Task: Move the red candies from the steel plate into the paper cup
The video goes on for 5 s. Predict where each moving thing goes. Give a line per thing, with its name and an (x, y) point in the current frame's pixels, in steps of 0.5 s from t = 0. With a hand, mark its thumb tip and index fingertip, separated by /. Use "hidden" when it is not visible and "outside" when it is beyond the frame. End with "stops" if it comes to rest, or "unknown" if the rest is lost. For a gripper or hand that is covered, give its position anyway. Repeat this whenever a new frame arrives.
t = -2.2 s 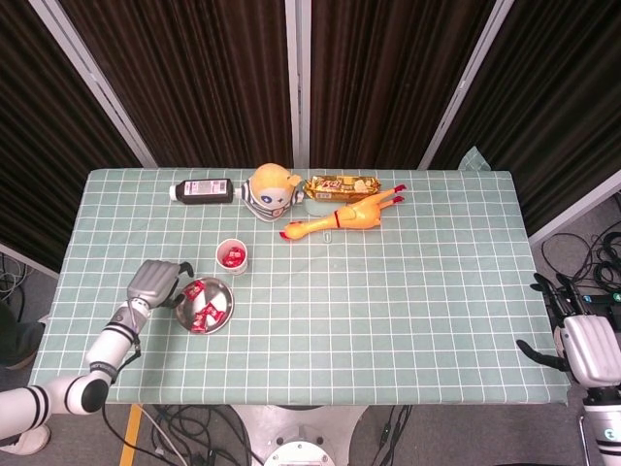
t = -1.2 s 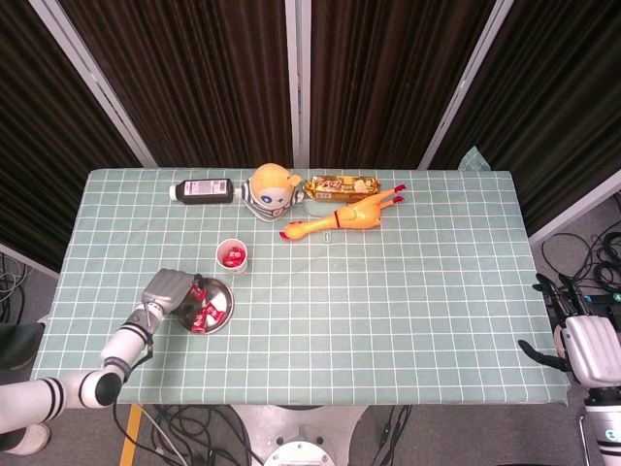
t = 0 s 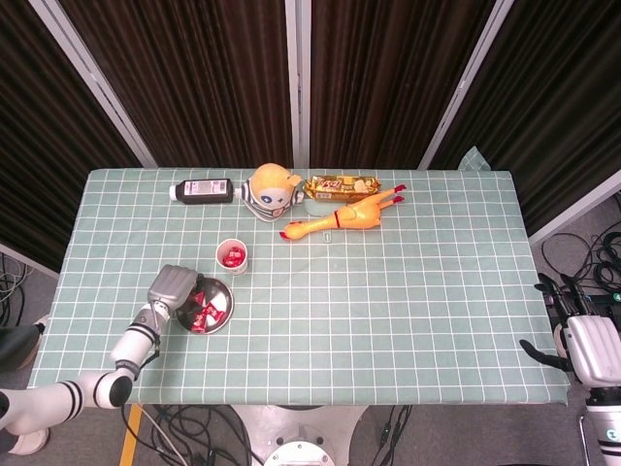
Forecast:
red wrapped candy: (196, 295) (208, 271) (224, 256) (236, 255) stops
red wrapped candy: (213, 313) (213, 313) (213, 313) (213, 313) (213, 313) (213, 313) (215, 313) (216, 311) (215, 310) (217, 309) (210, 299)
left robot hand: (194, 302)/(201, 288) (207, 279)/(212, 265) (221, 264)/(227, 249) (224, 263)/(233, 240) (197, 289)/(207, 265) (196, 319)/(204, 296) (209, 324)/(218, 303) (210, 316)/(220, 299) (209, 314)/(217, 298) (210, 315)/(216, 301) (207, 305)/(211, 292)

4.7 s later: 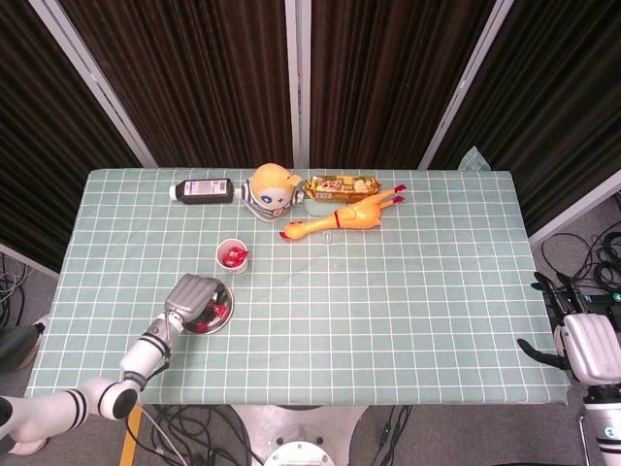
red wrapped candy: (217, 309) (206, 292) (214, 261) (228, 253) stops
left robot hand: (212, 315)/(216, 301) (205, 298)/(207, 285) (212, 268)/(215, 254) (220, 261)/(227, 241) (209, 274)/(221, 247) (194, 309)/(205, 284) (191, 326)/(199, 303) (197, 325)/(206, 303) (199, 322)/(210, 303) (196, 320)/(206, 308) (198, 321)/(205, 310)

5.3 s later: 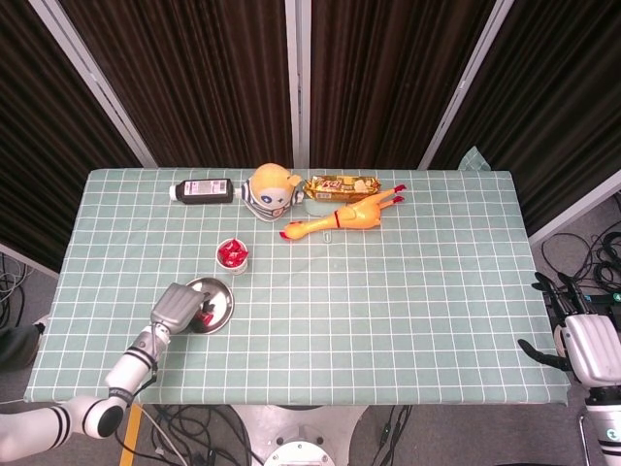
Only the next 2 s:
red wrapped candy: (205, 317) (208, 315) (216, 281) (223, 253) (228, 252)
left robot hand: (200, 321)/(208, 310) (203, 319)/(210, 308) (211, 286)/(217, 274) (219, 260)/(225, 246) (222, 259)/(230, 244)

